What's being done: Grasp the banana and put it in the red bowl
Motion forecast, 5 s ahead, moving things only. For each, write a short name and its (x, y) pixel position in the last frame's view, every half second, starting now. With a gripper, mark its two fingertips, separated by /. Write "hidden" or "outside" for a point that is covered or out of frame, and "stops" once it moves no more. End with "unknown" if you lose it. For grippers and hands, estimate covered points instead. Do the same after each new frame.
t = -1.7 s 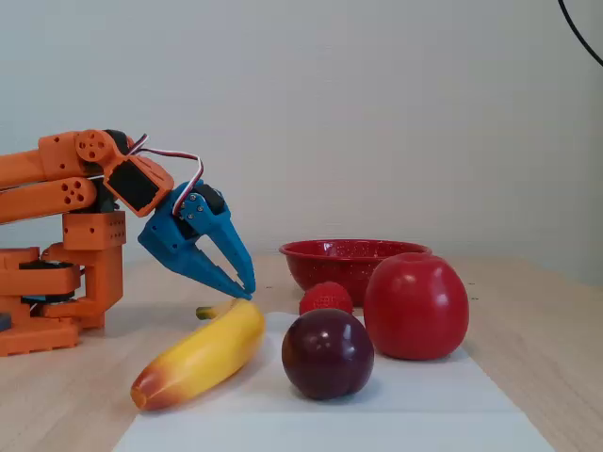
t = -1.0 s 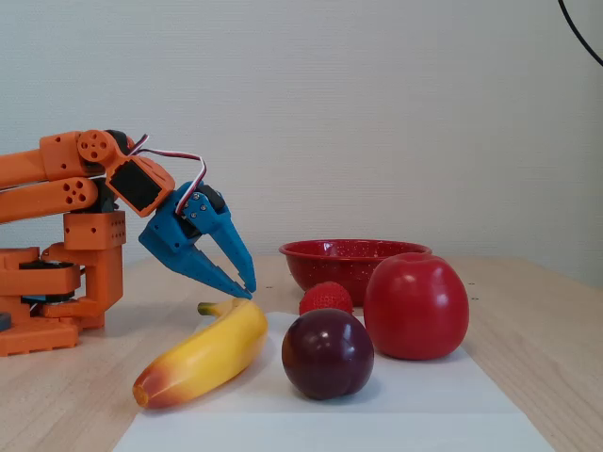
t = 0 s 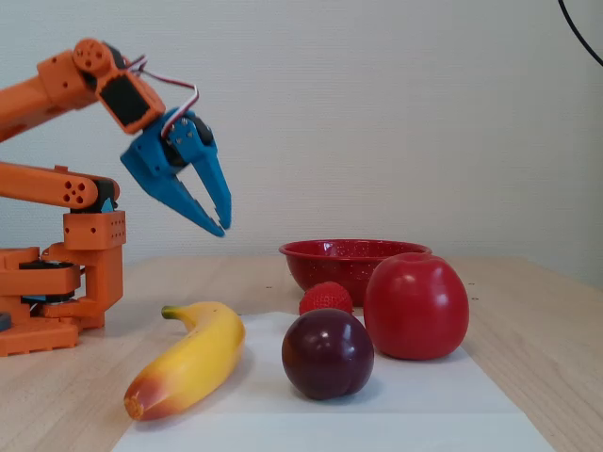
yellow banana: (193, 359) (193, 359) (193, 359) (193, 359) (193, 359) (193, 359) (193, 359) (193, 359) (193, 358) (193, 357) (185, 331)
blue robot gripper: (222, 236)/(228, 228) (204, 231)/(211, 224) (185, 226)/(193, 221) (167, 221)/(176, 218) (142, 256)/(215, 265) (140, 295)/(272, 277) (144, 331)/(298, 292) (154, 350)/(312, 306) (166, 357)/(305, 324) (173, 358)/(265, 352) (173, 332)/(236, 346)

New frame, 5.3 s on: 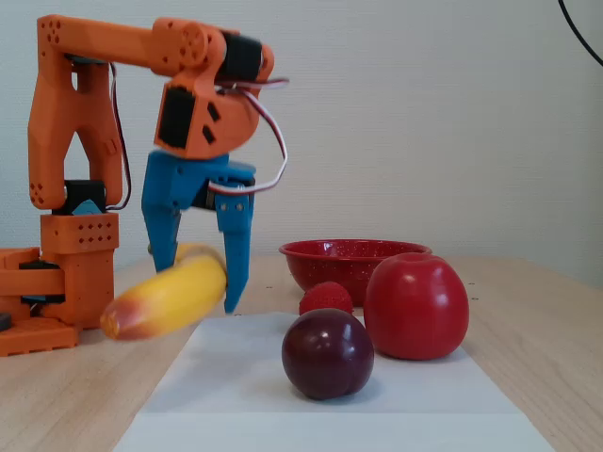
yellow banana: (173, 293) (221, 216) (301, 173) (300, 172) (337, 202) (373, 236) (379, 244) stops
blue robot gripper: (168, 293)/(229, 313) (216, 224)/(284, 245) (292, 197)/(346, 192) (299, 188)/(339, 181) (338, 222)/(370, 193) (343, 249)/(379, 218) (334, 216)/(353, 204) (306, 169)/(317, 162) (281, 158)/(288, 151) (264, 200)/(269, 192) (269, 234)/(273, 226)

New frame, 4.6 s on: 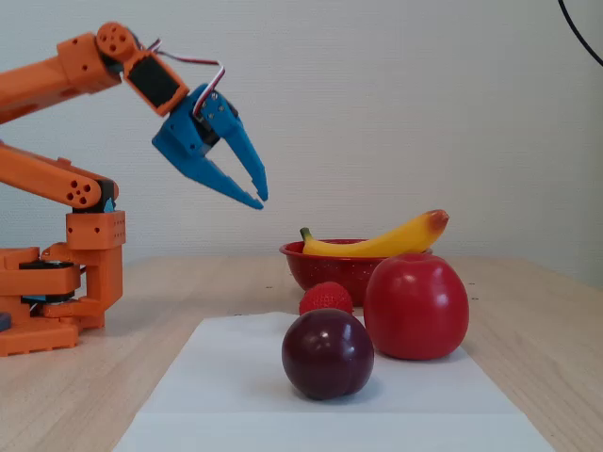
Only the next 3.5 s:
blue robot gripper: (261, 208)/(266, 200) (270, 241)/(275, 232) (280, 274)/(284, 265) (251, 300)/(254, 292) stops

